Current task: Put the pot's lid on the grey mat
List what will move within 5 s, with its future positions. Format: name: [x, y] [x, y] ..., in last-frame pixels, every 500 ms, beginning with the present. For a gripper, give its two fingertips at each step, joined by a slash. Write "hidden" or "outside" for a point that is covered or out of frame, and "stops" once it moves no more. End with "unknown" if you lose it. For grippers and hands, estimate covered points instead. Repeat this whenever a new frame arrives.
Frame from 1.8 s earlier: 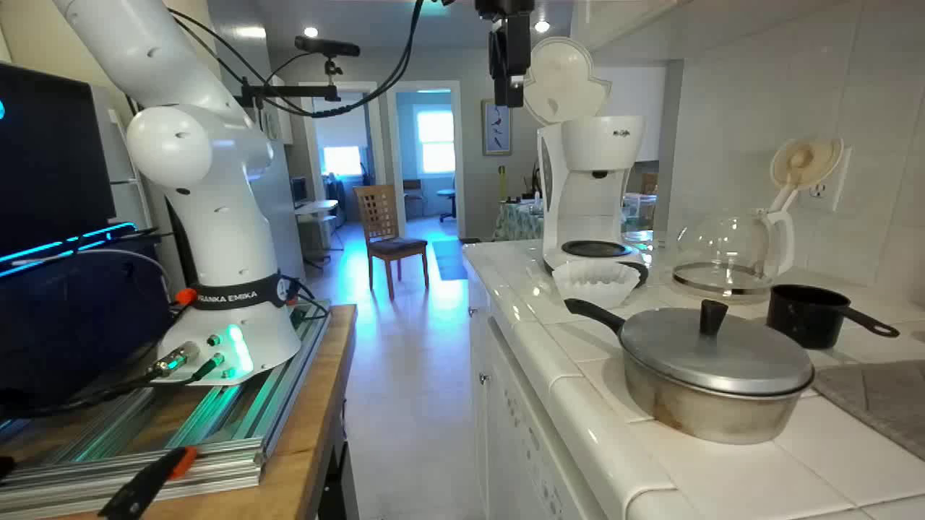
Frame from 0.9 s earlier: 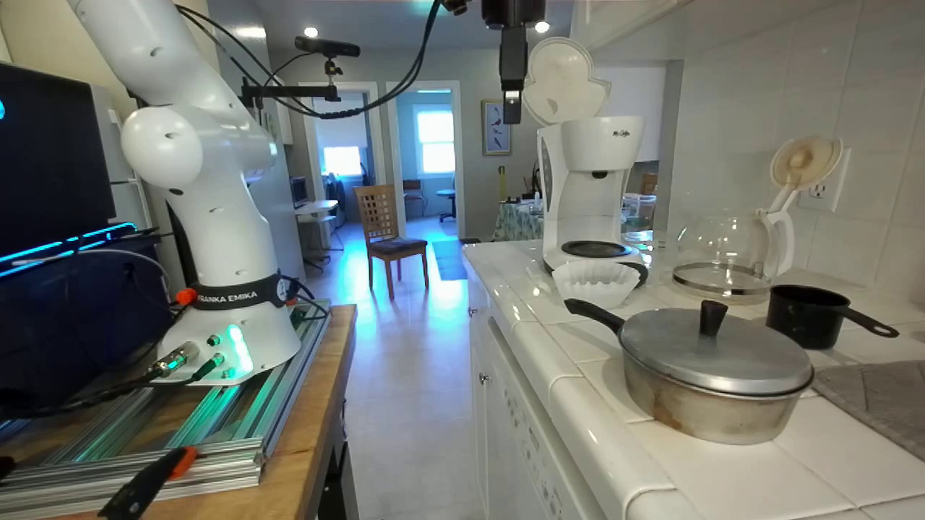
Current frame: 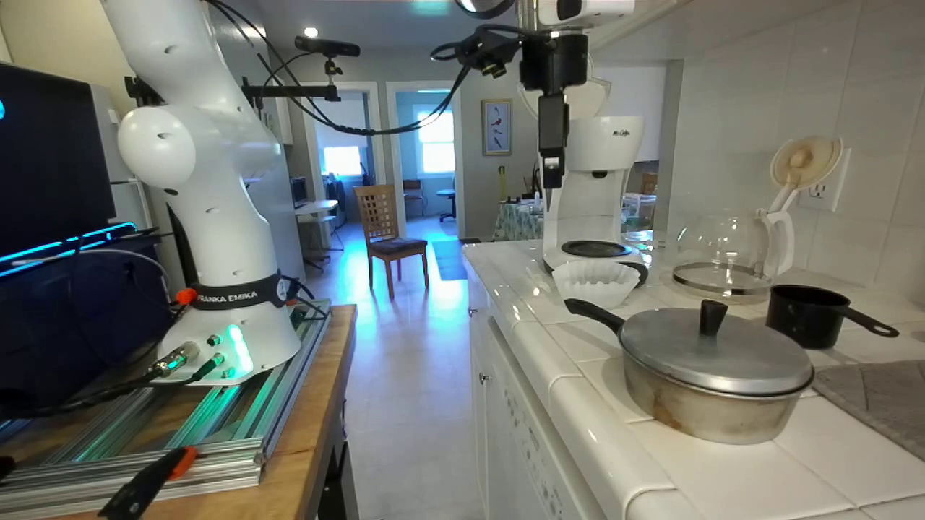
silver pot lid with black knob: [715, 347] [715, 347] [715, 347] [715, 347] [715, 347] [715, 346] [718, 340] [732, 320] [712, 314] [696, 310] [688, 307]
metal pot with black handle: [705, 377] [705, 377] [705, 377] [705, 377] [705, 377] [705, 376] [708, 369] [718, 347] [699, 341] [682, 338] [674, 335]
gripper: [553, 187]/[558, 177] [555, 200]/[562, 187] [575, 251]/[585, 231] [583, 287]/[596, 262] [590, 306]/[605, 278] [592, 324]/[606, 299] [600, 324]/[606, 313] [602, 322]/[606, 314] [588, 321]/[590, 313] [570, 333]/[569, 325] [572, 335]/[568, 326]

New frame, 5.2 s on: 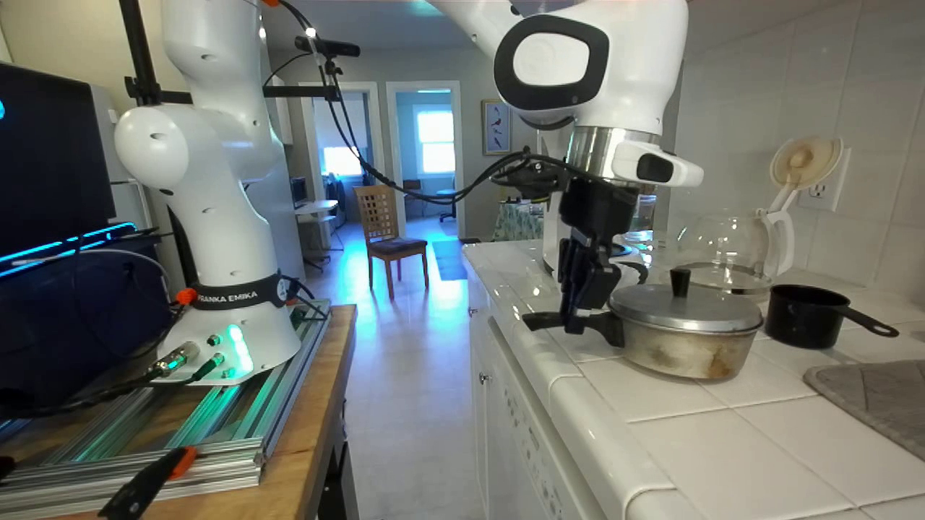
silver pot lid with black knob: [685, 306] [669, 304] [665, 306] [665, 306] [665, 306] [665, 306] [665, 306] [665, 308] [672, 311] [683, 293] [694, 270]
metal pot with black handle: [672, 334] [657, 331] [653, 332] [653, 332] [653, 332] [653, 332] [653, 332] [653, 334] [660, 336] stops
gripper: [572, 333]/[567, 324] [561, 335]/[555, 327] [567, 336]/[549, 313] [594, 300]/[571, 277] [628, 287]/[602, 267] [666, 283]/[631, 265] [689, 284]/[647, 268] [686, 295]/[660, 284] [682, 294]/[669, 289] [689, 280]/[676, 275] [699, 246]/[687, 243]

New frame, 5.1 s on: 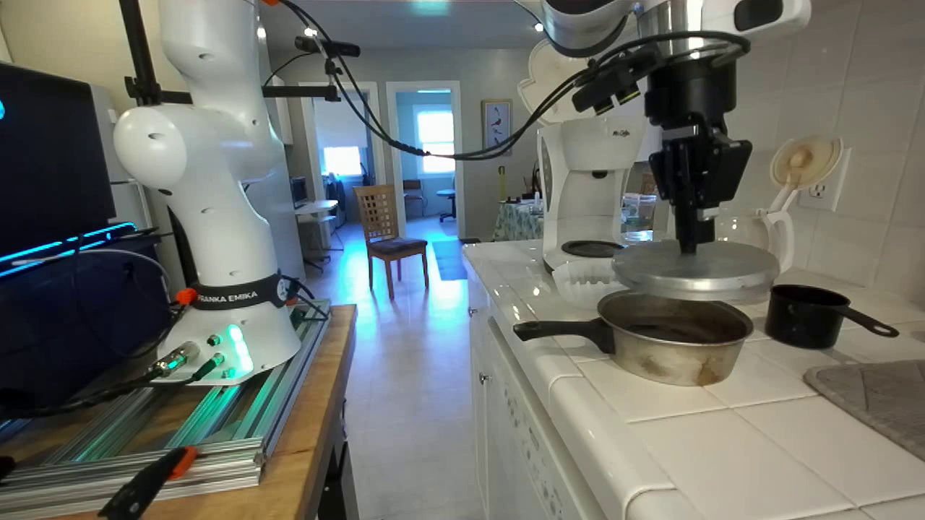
silver pot lid with black knob: [695, 267] [735, 258] [775, 248] [798, 251] [821, 254] [856, 259] [893, 265] [903, 273] [903, 279] [903, 280] [905, 290]
gripper: [702, 243]/[689, 240] [726, 233]/[712, 230] [776, 209]/[758, 208] [774, 213]/[756, 211] [811, 207]/[790, 206] [901, 206]/[869, 207] outside outside outside outside outside

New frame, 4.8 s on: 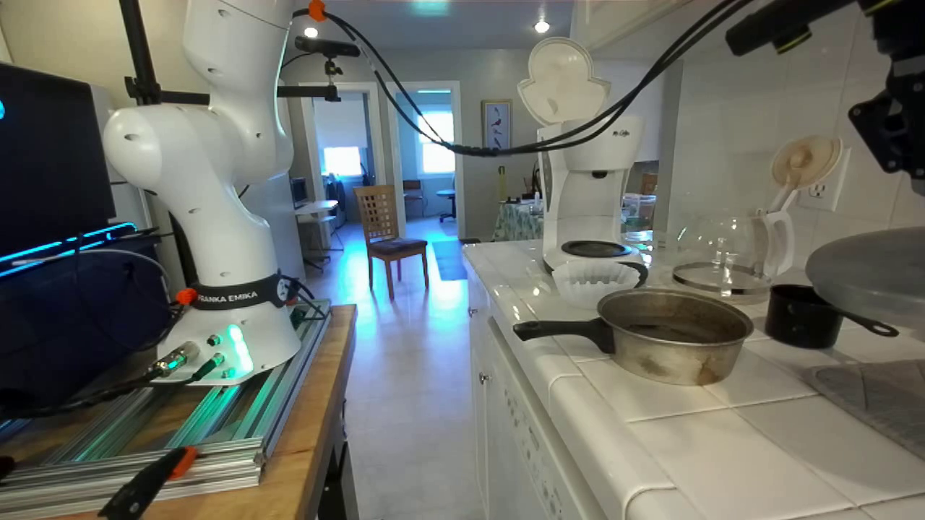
silver pot lid with black knob: [903, 283] [908, 301] [912, 317] [915, 330] [918, 343] [919, 356] [919, 374] [916, 393] [912, 409] stops
gripper: outside outside outside outside outside outside outside outside outside outside/[885, 275] outside/[844, 218]

